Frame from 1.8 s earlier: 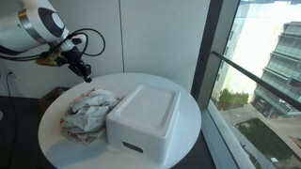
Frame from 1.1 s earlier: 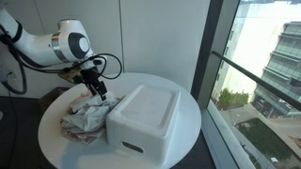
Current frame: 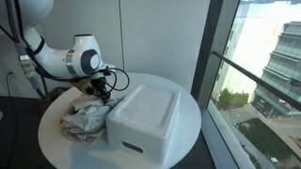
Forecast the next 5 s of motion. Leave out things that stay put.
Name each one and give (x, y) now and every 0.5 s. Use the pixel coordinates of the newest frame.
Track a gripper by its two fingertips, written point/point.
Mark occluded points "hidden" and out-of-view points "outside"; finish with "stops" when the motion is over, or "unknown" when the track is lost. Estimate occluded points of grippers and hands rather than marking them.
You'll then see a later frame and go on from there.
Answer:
white towel: (98, 101) (97, 99) (90, 90) (68, 82) (70, 85) (76, 96) (80, 106) (90, 109) (91, 107) stops
white and red plastic bag: (87, 120) (87, 119) (87, 117) (87, 116) (87, 116) (87, 117) (88, 118) (94, 116) stops
gripper: (106, 104)/(104, 103) (103, 100)/(102, 100) (94, 81)/(93, 80) (64, 65)/(62, 65) (65, 68)/(63, 68) (78, 86)/(76, 85) (81, 104)/(80, 104) (94, 116)/(93, 115) (93, 112)/(88, 111) (86, 102)/(72, 102) (75, 98)/(58, 101)

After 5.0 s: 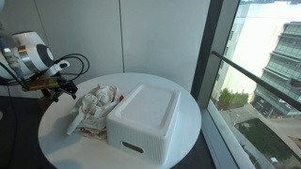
white towel: (91, 106) (91, 106) (91, 106) (91, 106) (92, 106) (93, 106) (93, 106) (92, 107) (91, 108) (83, 105) (81, 104)
white and red plastic bag: (95, 114) (95, 114) (95, 114) (95, 114) (95, 114) (96, 114) (96, 114) (95, 114) (95, 114) (90, 112) (89, 112)
gripper: (75, 98)/(58, 101) (77, 98)/(60, 101) (82, 105)/(66, 107) (86, 107)/(71, 109) (90, 109)/(75, 110) (87, 111)/(80, 112) (84, 112)/(83, 112) (79, 111)/(77, 110) (75, 106)/(73, 105) (69, 95)/(67, 93) (63, 85)/(61, 84)

